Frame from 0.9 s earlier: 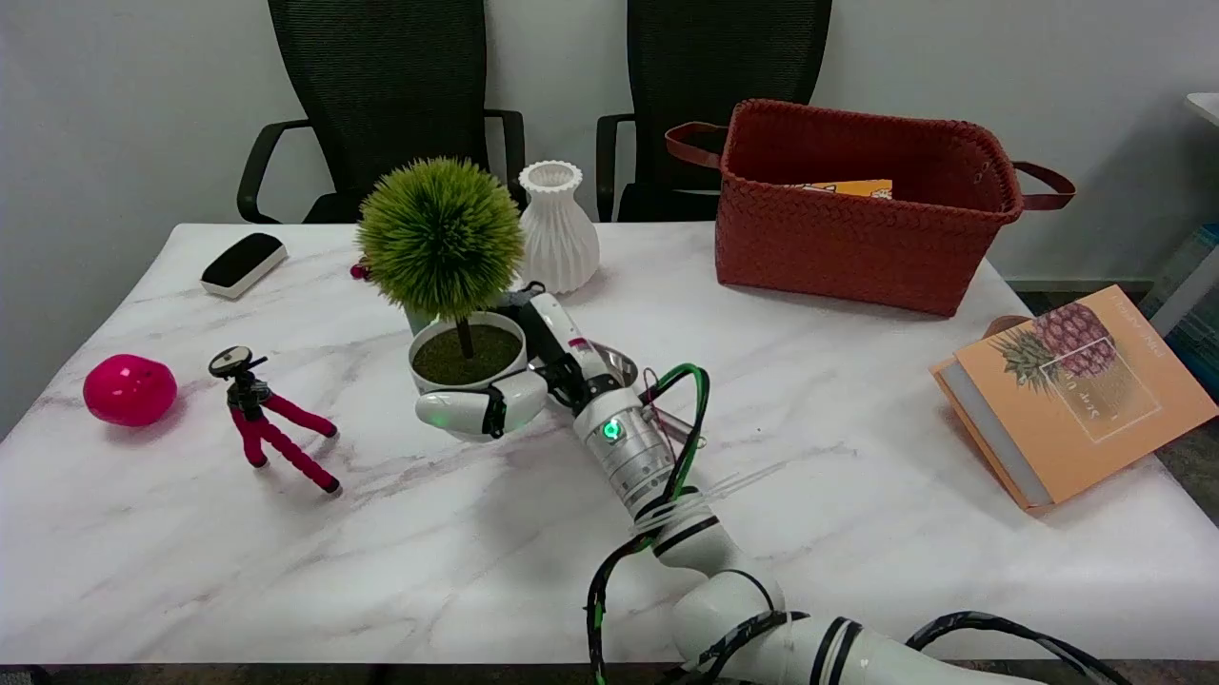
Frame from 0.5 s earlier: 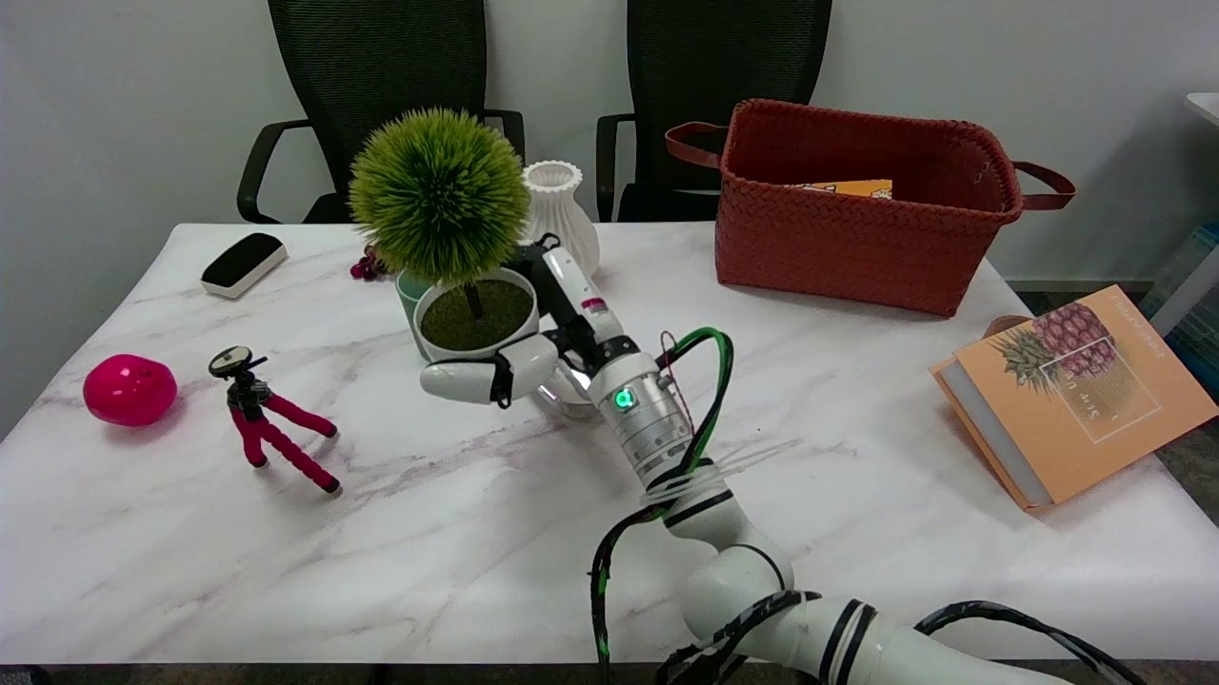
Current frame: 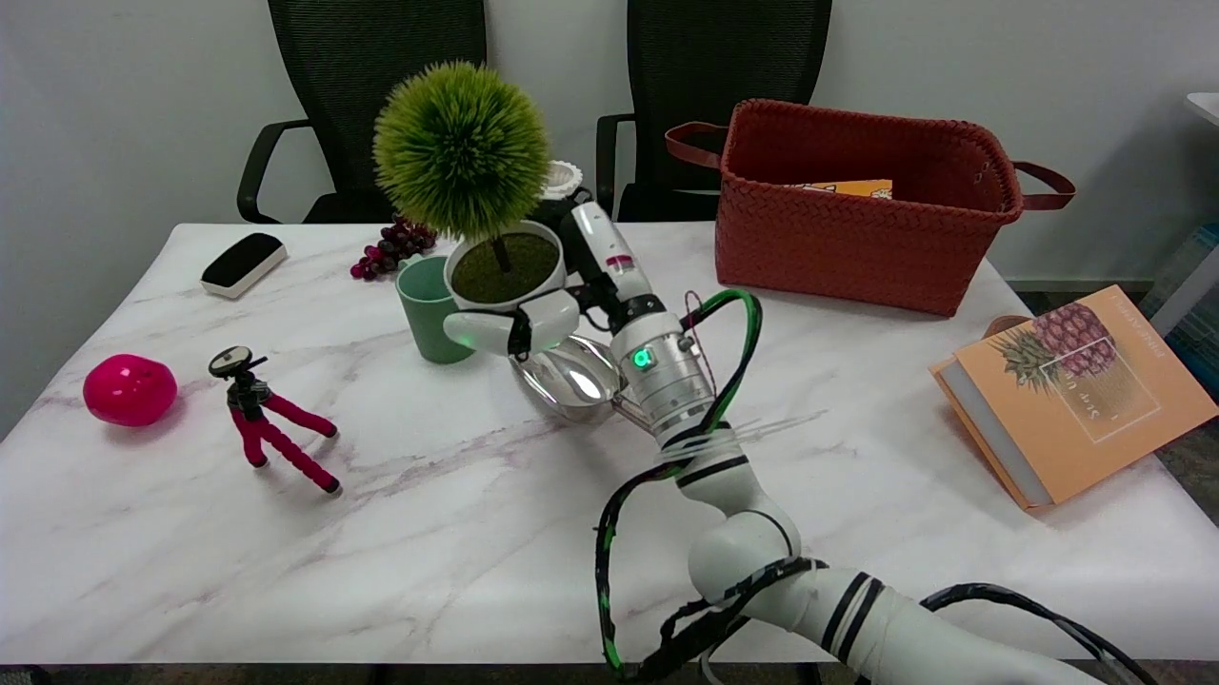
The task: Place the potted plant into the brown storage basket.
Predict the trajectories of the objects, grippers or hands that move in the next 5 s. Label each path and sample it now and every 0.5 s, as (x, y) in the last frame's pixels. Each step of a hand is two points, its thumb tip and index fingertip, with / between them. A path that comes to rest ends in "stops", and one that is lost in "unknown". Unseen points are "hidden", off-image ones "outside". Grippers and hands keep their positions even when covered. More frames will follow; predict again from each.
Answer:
potted plant in white pot: (476, 196) (551, 108) (682, 42) (768, 23) (807, 23) (843, 34) (879, 54) (920, 75) (947, 89) (958, 99) (958, 99)
white five-fingered robot hand: (450, 325)/(509, 215) (516, 215)/(581, 116) (617, 76)/(695, 2) (701, 6)/(777, 0) (740, 7)/(817, 0) (779, 35)/(853, 22) (818, 77)/(892, 60) (858, 103)/(937, 86) (885, 116)/(965, 100) (895, 126)/(975, 110) (893, 127)/(975, 112)

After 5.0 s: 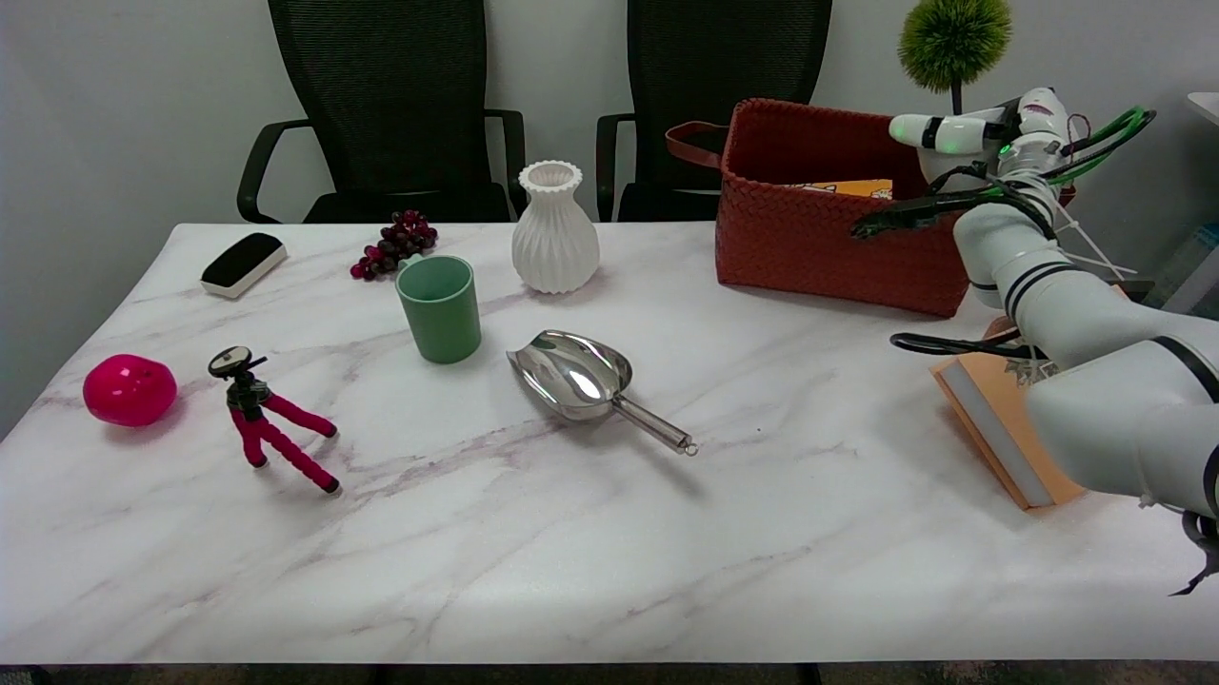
potted plant in white pot: (958, 99) (954, 93) (951, 95) (914, 128) (868, 169) (823, 209) stops
white five-fingered robot hand: (893, 127)/(975, 112) (899, 120)/(971, 107) (885, 129)/(994, 86) (880, 122)/(1006, 69) (878, 109)/(1015, 52) (876, 97)/(1025, 36) (814, 64)/(946, 22) (752, 31)/(867, 8) (675, 46)/(775, 8) (577, 133)/(664, 28) (518, 185)/(598, 40)

